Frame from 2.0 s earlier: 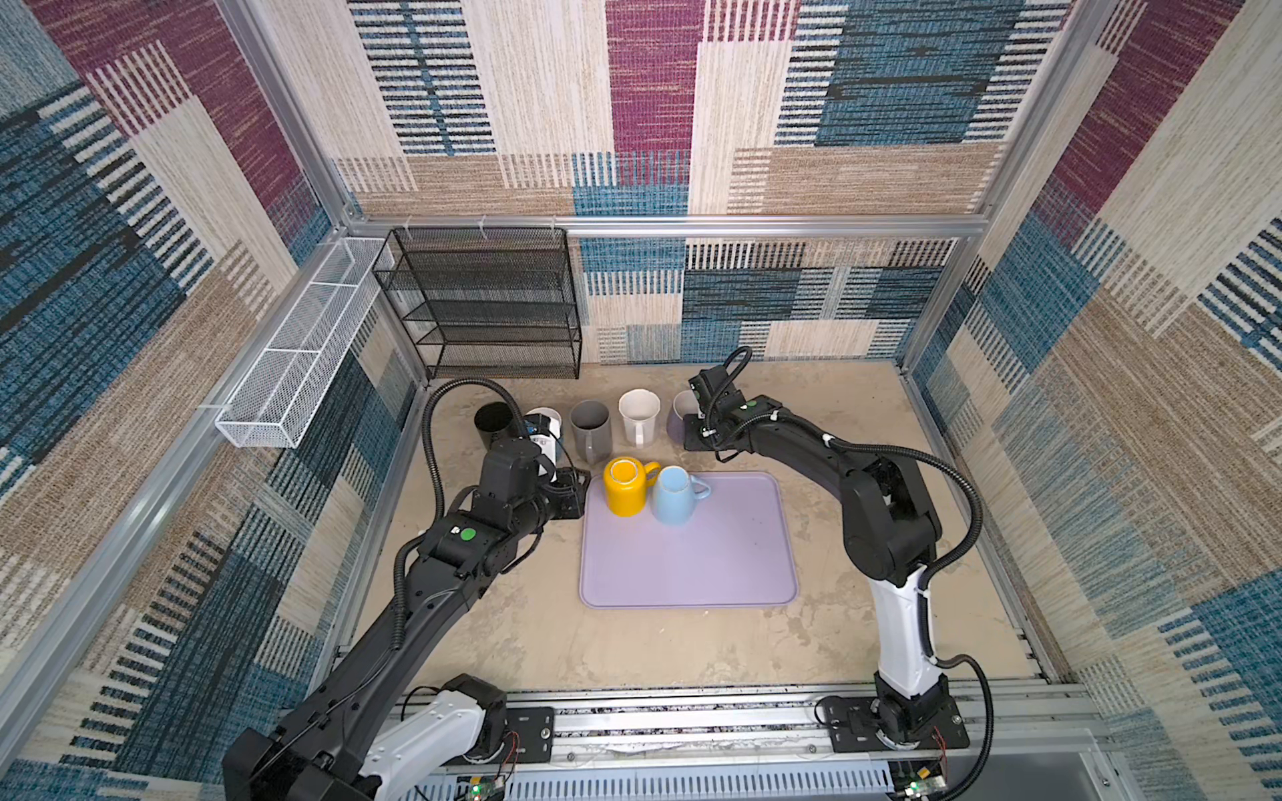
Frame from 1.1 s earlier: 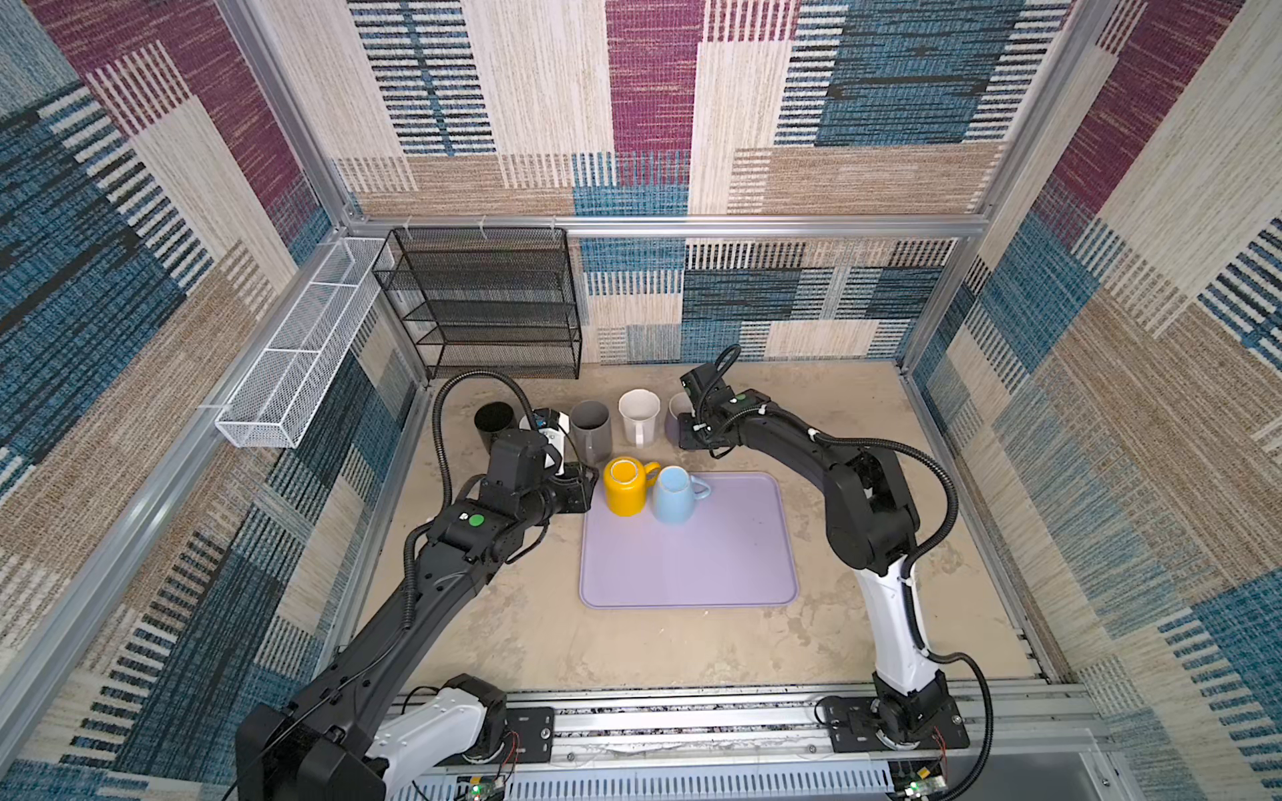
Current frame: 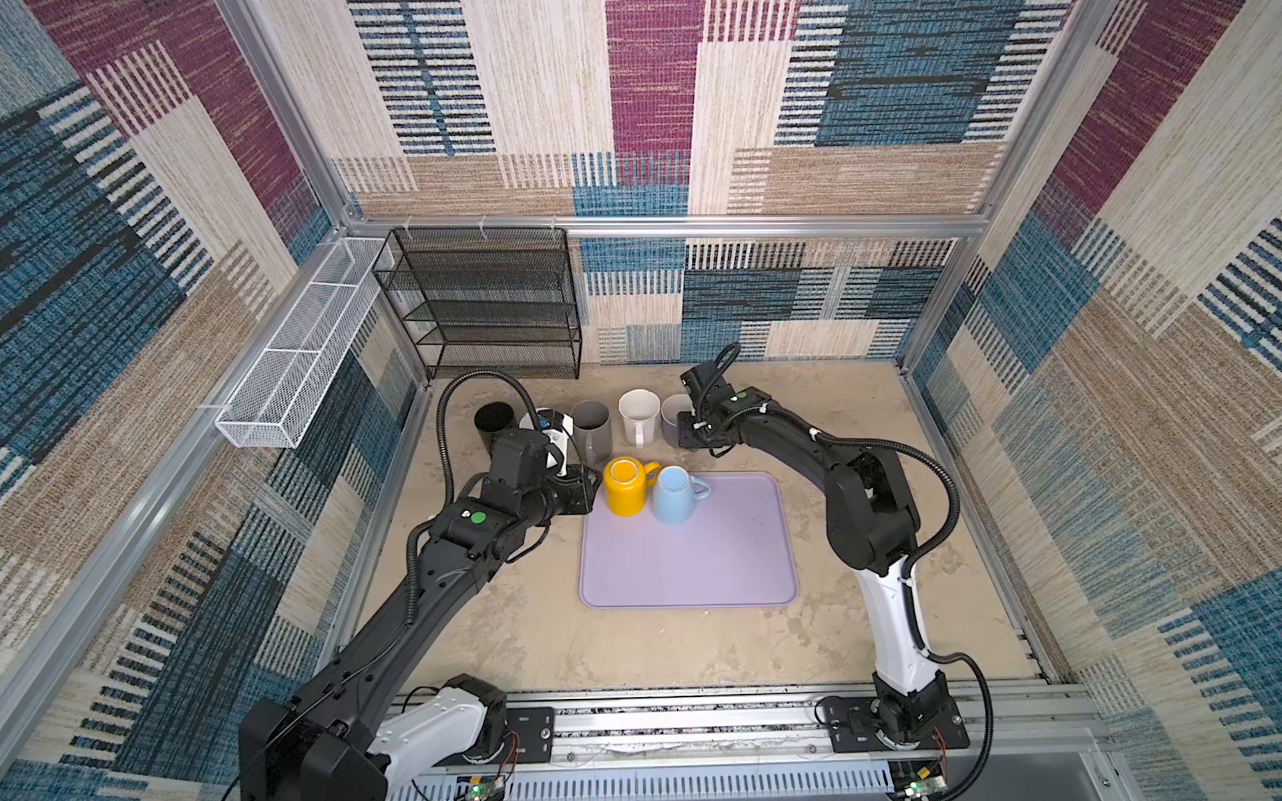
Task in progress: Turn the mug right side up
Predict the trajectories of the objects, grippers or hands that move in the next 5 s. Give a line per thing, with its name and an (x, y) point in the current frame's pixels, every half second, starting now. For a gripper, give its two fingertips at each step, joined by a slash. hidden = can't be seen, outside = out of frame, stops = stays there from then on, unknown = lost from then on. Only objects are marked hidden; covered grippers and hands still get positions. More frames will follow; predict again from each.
light blue mug: (677, 495) (677, 495) (677, 495) (673, 498) (662, 507) (649, 518) stops
robot's left gripper: (587, 477)/(601, 476) (588, 479)/(602, 478) (591, 480)/(604, 479) (592, 484)/(606, 483) (593, 485)/(606, 484) (593, 485)/(607, 484) (594, 499)/(607, 498) (614, 529)/(628, 530) (629, 538)/(644, 540) stops
robot's right gripper: (684, 436)/(699, 435) (692, 449)/(711, 448) (700, 468)/(716, 467) (702, 482)/(717, 479) (692, 511)/(706, 506) (657, 532)/(670, 526) (647, 512)/(660, 505) (667, 482)/(693, 471) (695, 469)/(725, 461) (703, 468)/(737, 461) (705, 469)/(739, 462)

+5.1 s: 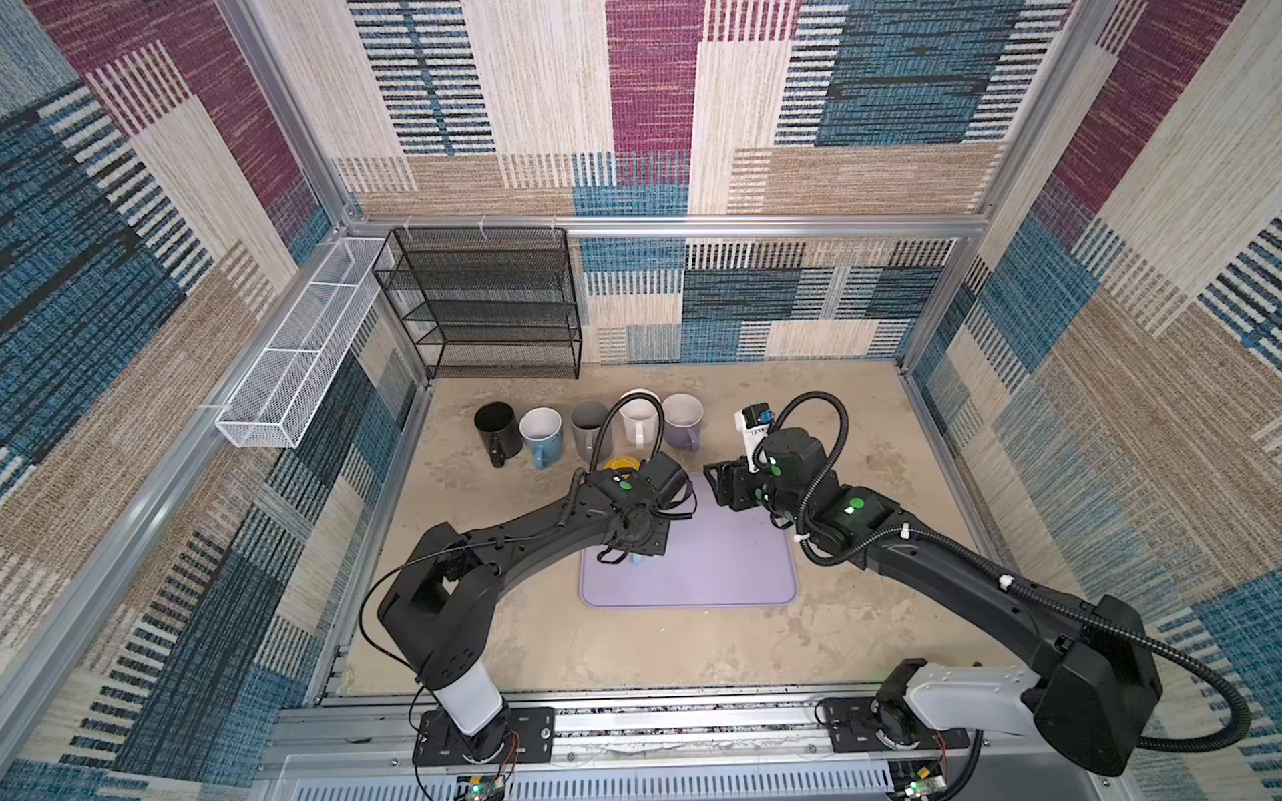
light blue mug: (643, 523) (643, 523) (643, 523) (648, 523) (655, 516) (661, 497) (661, 478) (661, 465) (664, 455) (672, 450) (673, 444)
robot's left gripper: (637, 539)/(649, 541) (640, 543)/(645, 544) (641, 540)/(644, 541) (639, 537)/(642, 537) (647, 533)/(651, 533) (651, 520)/(654, 520) (644, 496)/(646, 496) (648, 489)/(650, 489) (660, 483)/(661, 483) (667, 481)/(668, 482) (669, 477)/(670, 478)
robot's right gripper: (705, 469)/(740, 462) (706, 471)/(739, 464) (707, 471)/(741, 464) (710, 482)/(743, 475) (711, 494)/(743, 489) (704, 493)/(733, 487) (695, 491)/(722, 484) (681, 496)/(704, 488) (674, 498)/(691, 489) (673, 491)/(683, 482) (674, 487)/(677, 479)

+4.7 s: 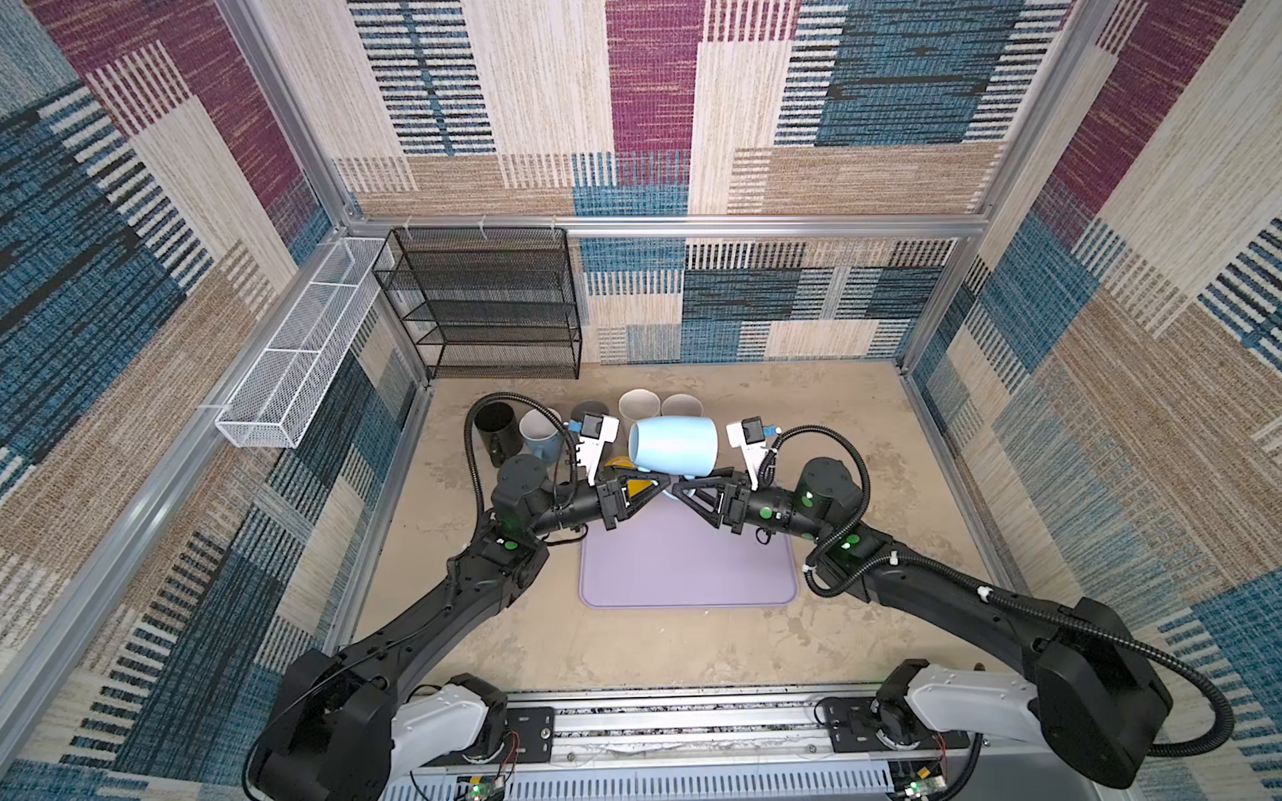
light blue mug: (673, 447) (673, 443) (676, 443) (678, 443) (685, 439) (694, 433) (703, 427) (713, 422) (722, 416) (731, 408) (739, 405)
robot's right gripper: (673, 489)/(679, 480) (675, 485)/(677, 479) (676, 483)/(677, 480) (678, 481)/(679, 479) (680, 481)/(681, 478) (684, 479)/(686, 477) (700, 467)/(702, 465) (716, 456)/(720, 454) (720, 448)/(726, 447) (728, 435)/(735, 435) (742, 432)/(749, 432)

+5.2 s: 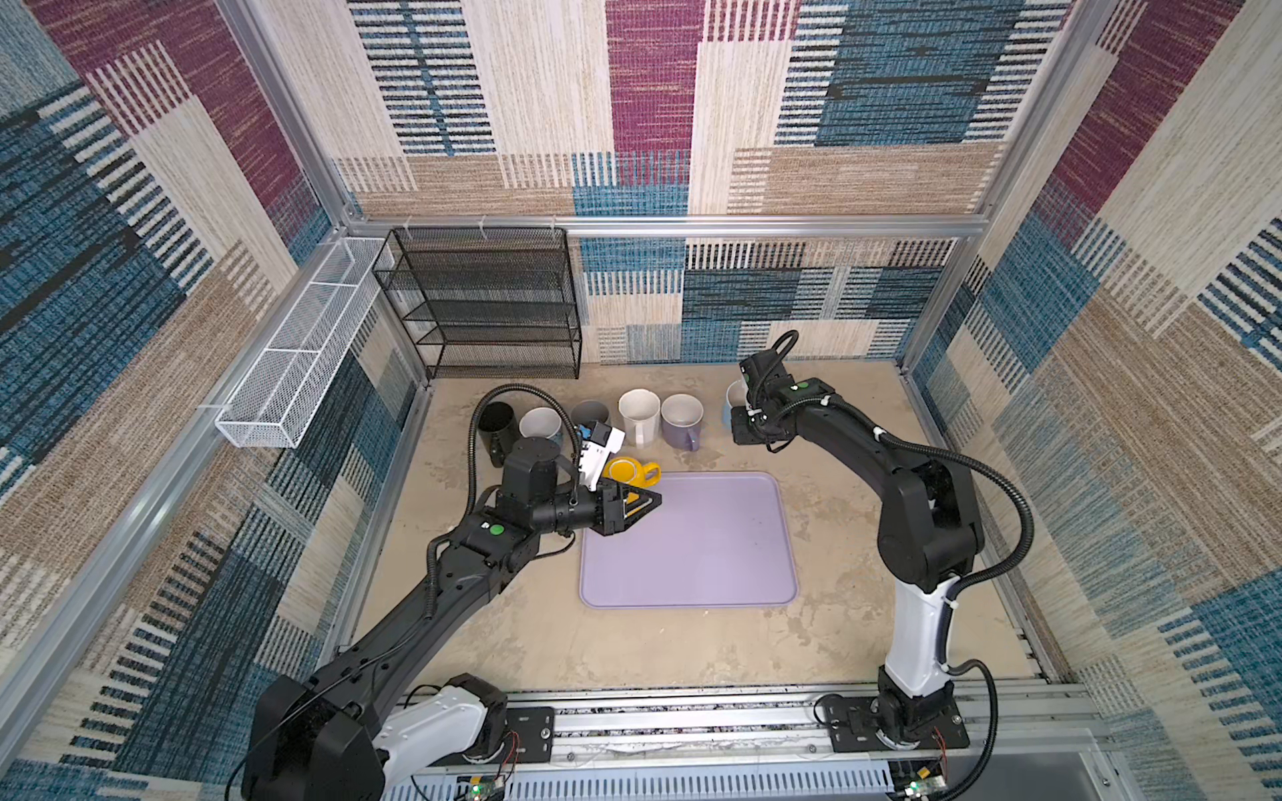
robot's left gripper: (650, 496)/(660, 500) (648, 499)/(659, 503) (646, 501)/(657, 506) (645, 505)/(656, 509) (644, 506)/(654, 511) (641, 509)/(652, 514) (640, 507)/(652, 512) (620, 505)/(634, 507) (604, 507)/(619, 507) stops
robot's right gripper: (744, 432)/(751, 431) (740, 427)/(746, 426) (734, 429)/(741, 429) (732, 433)/(739, 432) (731, 435)/(738, 434) (726, 435)/(741, 433) (729, 430)/(747, 429) (732, 424)/(747, 423) (678, 450)/(691, 448) (653, 450)/(665, 447) (646, 455)/(657, 452)

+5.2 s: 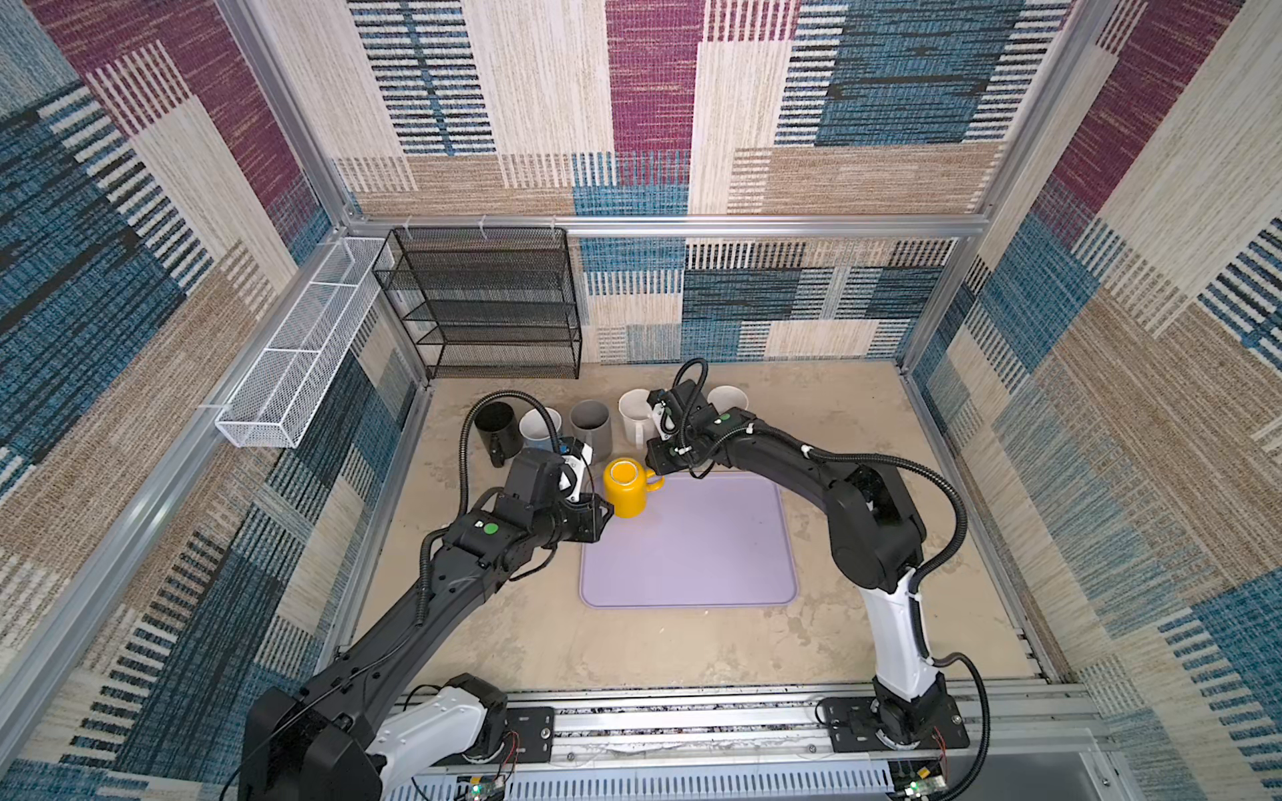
robot's left gripper: (601, 509)/(613, 510) (600, 511)/(612, 511) (600, 512)/(612, 513) (601, 515)/(613, 515) (601, 515)/(613, 515) (600, 515)/(613, 516) (597, 519)/(611, 519) (603, 524)/(619, 525) (603, 524)/(619, 526) stops
robot's right gripper: (646, 462)/(658, 459) (653, 473)/(664, 470) (659, 498)/(670, 494) (636, 529)/(647, 524) (612, 525)/(623, 520) (629, 502)/(641, 496) (645, 492)/(665, 484) (661, 486)/(690, 478) (667, 487)/(698, 479) stops

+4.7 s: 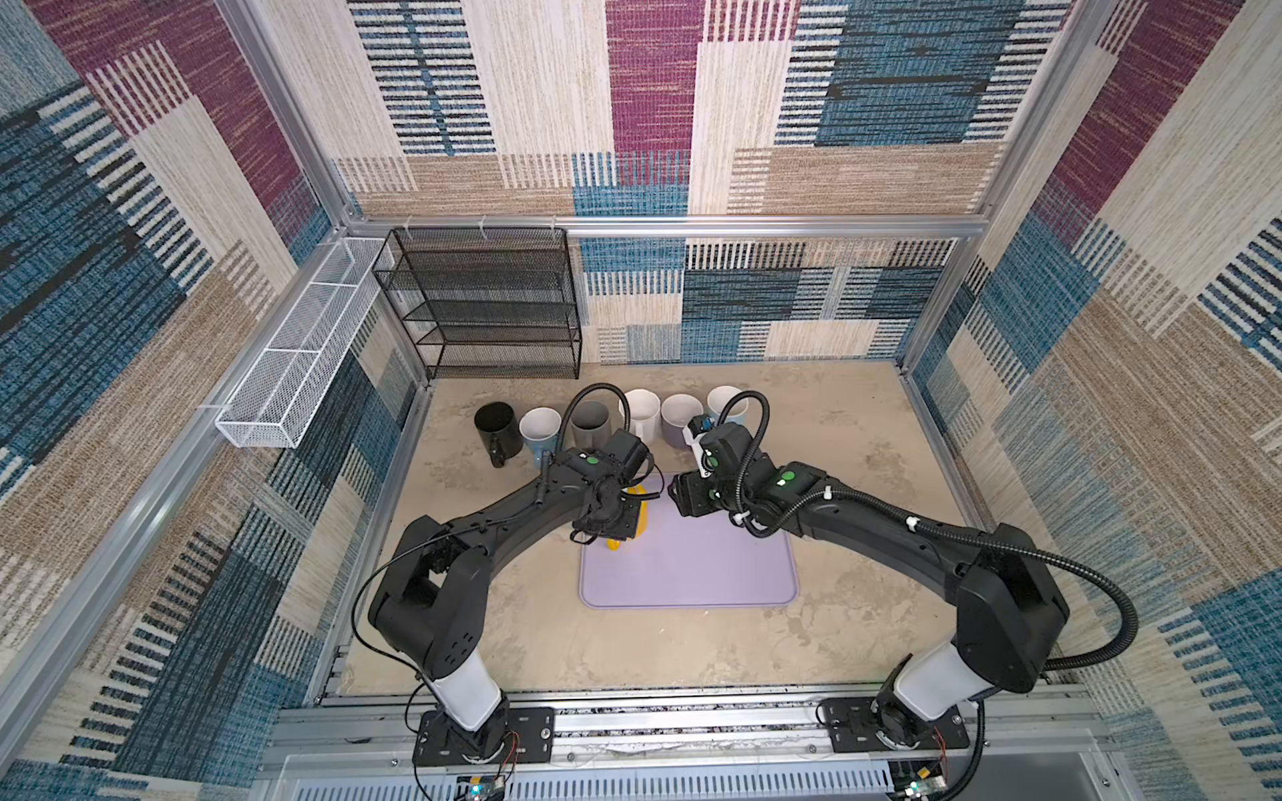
yellow mug: (625, 511) (625, 511) (625, 511) (628, 498) (632, 485) (635, 473) (647, 454) (656, 441) stops
robot's left gripper: (609, 529)/(623, 531) (609, 532)/(620, 535) (612, 532)/(618, 533) (609, 528)/(614, 529) (620, 522)/(625, 523) (624, 503)/(629, 502) (643, 486)/(646, 485) (654, 473)/(656, 473) stops
robot's right gripper: (670, 490)/(702, 482) (671, 491)/(703, 483) (671, 491)/(703, 483) (678, 492)/(709, 484) (699, 496)/(731, 490) (696, 494)/(729, 487) (685, 487)/(712, 480) (675, 483)/(695, 471) (673, 477)/(684, 468) (670, 470)/(676, 463) (669, 467)/(671, 461)

